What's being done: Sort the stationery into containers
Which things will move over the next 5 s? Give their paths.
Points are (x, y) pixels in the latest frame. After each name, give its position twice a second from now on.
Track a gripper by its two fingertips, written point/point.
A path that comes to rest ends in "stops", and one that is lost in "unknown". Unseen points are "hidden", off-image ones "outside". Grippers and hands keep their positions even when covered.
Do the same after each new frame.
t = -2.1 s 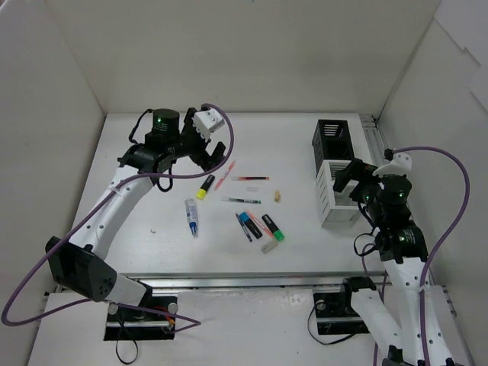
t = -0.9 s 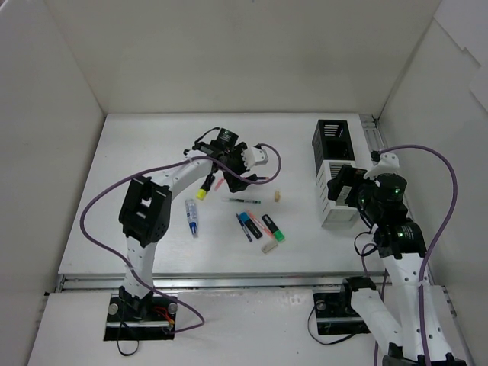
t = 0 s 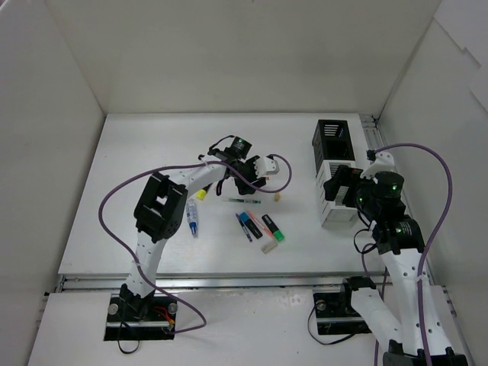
robot's left gripper: (253, 182)/(255, 192) (252, 185)/(254, 193) (251, 187)/(254, 194) (252, 188)/(255, 195) (253, 189)/(255, 193) (254, 190)/(254, 191) (251, 159)/(252, 160) (212, 182)/(213, 182) (194, 219)/(195, 219) (190, 223)/(191, 223) (188, 224)/(188, 224)
robot's right gripper: (325, 184)/(352, 188) (325, 185)/(351, 189) (324, 186)/(350, 190) (323, 186)/(350, 190) (324, 186)/(350, 190) (325, 187)/(351, 190) (313, 192)/(338, 191) (275, 215)/(296, 204) (235, 231)/(254, 218) (231, 234)/(245, 225) (235, 232)/(243, 227)

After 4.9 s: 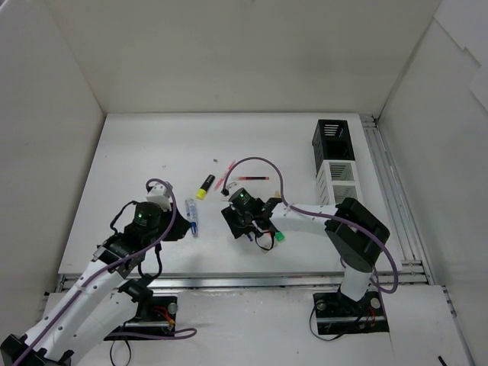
clear pen cap: hidden hidden hidden (211, 216) (226, 221) (228, 225) (230, 227) (230, 228) stops
blue pen: (243, 227) (239, 228) (237, 219) (239, 192) (253, 188) (256, 205) (253, 208) (250, 207) (245, 213) (240, 217) (241, 218)
robot's left gripper: (188, 224)/(189, 224) (188, 225)/(189, 225) (190, 226)/(191, 226) (212, 218)/(213, 219) (228, 223)/(228, 223) (228, 224)/(229, 224) (231, 228)/(231, 228) stops
robot's right gripper: (234, 233)/(243, 227) (236, 230)/(237, 229) (234, 226)/(234, 225) (243, 183)/(243, 182) (252, 188)/(251, 187) (256, 206)/(256, 206) (252, 208)/(251, 207) (250, 209)/(249, 208) (245, 214)/(244, 214) (241, 218)/(240, 218) (240, 218)/(240, 218)

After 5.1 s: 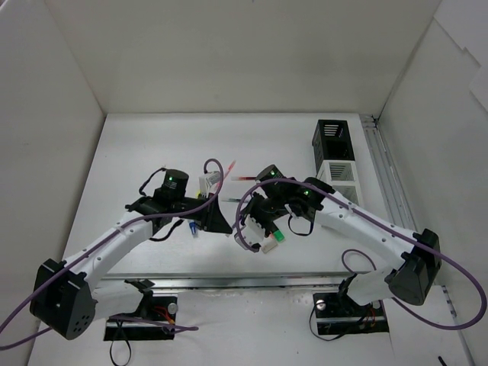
clear pen cap: (230, 231) (229, 232) (218, 254) (218, 220) (264, 133) (322, 94) (329, 102) (329, 107) (329, 112) hidden hidden
blue pen: (241, 218) (240, 219) (228, 239) (232, 212) (274, 145) (324, 113) (331, 118) (332, 123) (332, 127) hidden hidden
robot's left gripper: (232, 230)/(233, 230) (235, 222)/(235, 222) (240, 194)/(240, 194) (193, 173)/(216, 181) (162, 183)/(189, 183) (160, 188)/(187, 186) stops
robot's right gripper: (241, 218)/(240, 218) (240, 217)/(240, 216) (227, 244)/(227, 243) (230, 215)/(229, 214) (274, 135)/(275, 135) (327, 105)/(328, 105) (331, 111)/(331, 111) (330, 119)/(330, 119) (331, 126)/(333, 126) (328, 127)/(334, 124) (328, 108)/(353, 100)

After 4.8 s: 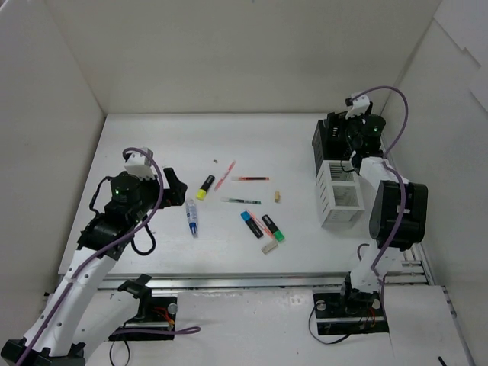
red pen: (250, 178) (250, 178) (250, 178) (250, 178) (250, 179) (252, 176) (266, 162) (311, 116) (332, 118) hidden (330, 134)
robot's left gripper: (158, 187)/(185, 185) (156, 195)/(183, 191) (152, 207)/(179, 199) (152, 207)/(178, 199) (152, 206)/(179, 199) (154, 205)/(180, 198) (163, 189)/(190, 184) (172, 163)/(199, 161) (178, 147)/(203, 148) (199, 147)/(220, 152) (216, 158)/(236, 167)
robot's right gripper: (326, 119)/(349, 112) (272, 135)/(291, 115) (243, 177)/(251, 156) (244, 184)/(247, 176) (245, 183)/(246, 179) (241, 183)/(241, 183) (256, 169)/(256, 169) (304, 106)/(304, 106) (331, 105)/(331, 105) (329, 124)/(332, 123) (326, 104)/(351, 100)

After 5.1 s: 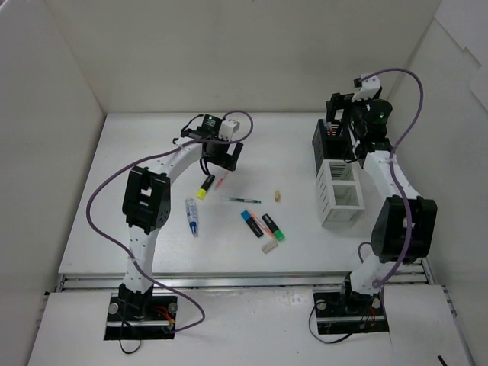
slim orange highlighter pen: (225, 175) (225, 175) (232, 176) (245, 159) (251, 159) (263, 159) (318, 129) (339, 119) (338, 118) (333, 129) (332, 132)
robot's left gripper: (216, 161)/(235, 169) (224, 173)/(235, 178) (234, 175)/(234, 175) (247, 153)/(247, 153) (252, 163)/(252, 163) (243, 154)/(263, 167) (203, 160)/(226, 170) (199, 167)/(222, 174) (203, 169)/(225, 176) (207, 172)/(227, 180) (201, 180)/(224, 183)
robot's right gripper: (328, 102)/(354, 98) (331, 118)/(359, 117) (328, 133)/(354, 134) (274, 145)/(296, 144) (250, 150)/(263, 152) (255, 143)/(255, 143) (331, 93)/(332, 93) (341, 98)/(343, 98) (345, 95)/(346, 95) (331, 106)/(342, 107) (309, 105)/(335, 95)

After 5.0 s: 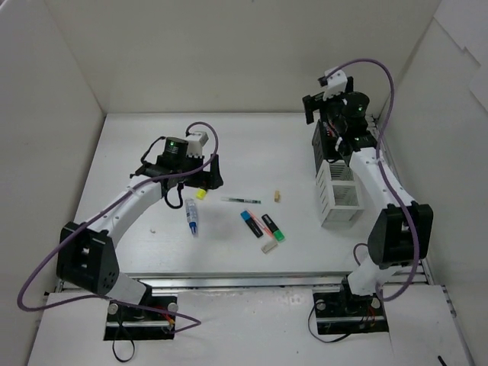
green pen: (241, 201) (241, 201) (241, 201) (241, 198) (250, 173) (286, 124) (331, 109) (333, 117) hidden (339, 134) (339, 134)
robot's left gripper: (200, 180)/(222, 183) (164, 199)/(189, 194) (153, 212)/(178, 203) (152, 215)/(178, 206) (152, 215)/(177, 206) (157, 202)/(183, 194) (163, 197)/(188, 190) (163, 197)/(188, 189) (164, 204)/(189, 197) (166, 210)/(190, 204) (165, 214)/(189, 209)
robot's right gripper: (305, 104)/(331, 92) (253, 166)/(261, 141) (225, 206)/(227, 184) (231, 198)/(232, 191) (230, 177)/(230, 176) (294, 93)/(295, 93) (335, 96)/(336, 96) (324, 120)/(334, 118) (298, 119)/(322, 110) (255, 209)/(275, 194) (252, 218)/(270, 201)

